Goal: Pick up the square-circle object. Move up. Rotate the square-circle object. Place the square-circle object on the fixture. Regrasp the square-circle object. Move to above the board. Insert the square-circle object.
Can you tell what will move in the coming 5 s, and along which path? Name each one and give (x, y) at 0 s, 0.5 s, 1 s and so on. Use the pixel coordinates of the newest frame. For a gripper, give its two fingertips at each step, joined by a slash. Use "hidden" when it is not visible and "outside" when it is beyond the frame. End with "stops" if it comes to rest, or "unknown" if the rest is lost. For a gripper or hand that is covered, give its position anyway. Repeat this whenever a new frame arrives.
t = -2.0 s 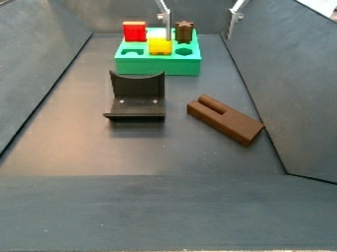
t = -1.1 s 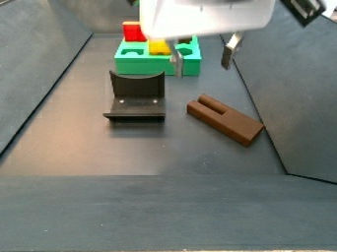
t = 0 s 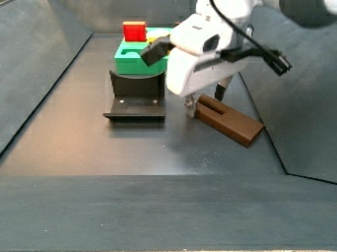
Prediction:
brown two-pronged square-circle object: (225, 120) (226, 121) (229, 121) (232, 117) (236, 109) (241, 101) (240, 101) (227, 103) (212, 102) (200, 98) (190, 91)
gripper: (192, 113)/(216, 100) (199, 112)/(209, 107) (200, 111)/(211, 106) (203, 113)/(214, 107) (205, 98)/(216, 93) (207, 90)/(220, 84) (206, 86)/(223, 83) (205, 84)/(224, 85) (205, 83)/(224, 86) (206, 81)/(224, 88) (208, 80)/(222, 89)

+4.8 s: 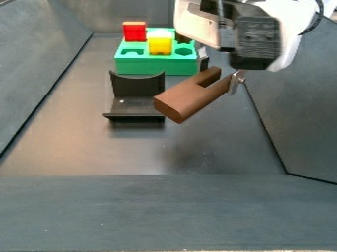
brown two-pronged square-circle object: (193, 94) (186, 87) (187, 82) (189, 77) (193, 73) (200, 70) (207, 69) (214, 69) (211, 80) (208, 91) (205, 102)
gripper: (207, 81)/(223, 89) (209, 80)/(220, 90) (212, 80)/(217, 90) (216, 80)/(213, 89) (219, 81)/(210, 88) (221, 82)/(207, 87) (223, 84)/(205, 85) (224, 85)/(205, 84) (222, 101)/(204, 101) (218, 115)/(201, 115) (227, 113)/(190, 112)

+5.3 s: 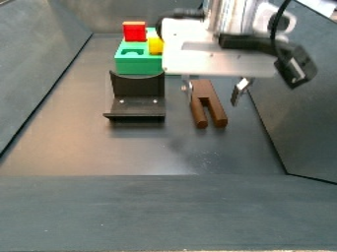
gripper: (230, 102)/(191, 101) (235, 83)/(193, 82) (233, 80)/(196, 86) (228, 78)/(201, 91) (221, 75)/(208, 94) (215, 74)/(216, 96) (208, 74)/(223, 96) (202, 74)/(230, 95) (197, 76)/(235, 93) (194, 79)/(237, 89) (193, 82)/(236, 86)

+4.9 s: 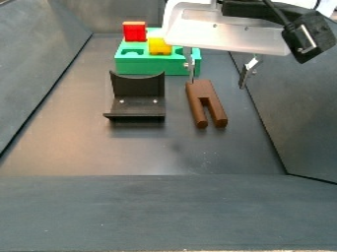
brown two-pronged square-circle object: (205, 102) (205, 102) (205, 102) (207, 101) (209, 95) (212, 80) (215, 60) (219, 38) (217, 22) (191, 16) (170, 12)
gripper: (193, 82)/(237, 86) (194, 88)/(236, 90) (193, 105)/(232, 107) (191, 116)/(229, 118) (201, 114)/(218, 115) (203, 97)/(221, 98) (205, 78)/(224, 79) (209, 53)/(231, 55) (205, 36)/(228, 38) (180, 28)/(203, 30) (157, 23)/(180, 25)

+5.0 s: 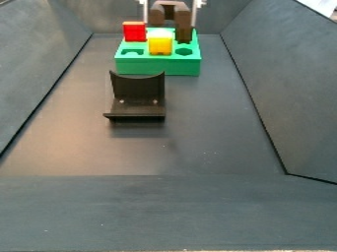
brown two-pronged square-circle object: (170, 12) (152, 13) (140, 14) (134, 18) (136, 38) (137, 61) (136, 77) stops
gripper: (157, 23)/(180, 25) (141, 31)/(163, 32) (127, 34)/(149, 35) (123, 33)/(145, 33) (127, 51)/(147, 50) (129, 81)/(147, 81) (128, 103)/(145, 103) (117, 100)/(154, 100) (111, 77)/(152, 77) (121, 64)/(164, 64) (145, 65)/(187, 65)

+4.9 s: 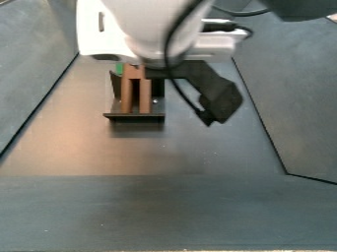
gripper: (140, 65)/(182, 65) (167, 65)/(209, 66) (173, 54)/(208, 61) (176, 49)/(204, 57) (180, 51)/(199, 60) (182, 53)/(192, 58) (182, 54)/(186, 56) (168, 55)/(168, 56) (156, 56)/(153, 56) (146, 56)/(141, 57) (139, 56)/(133, 57)

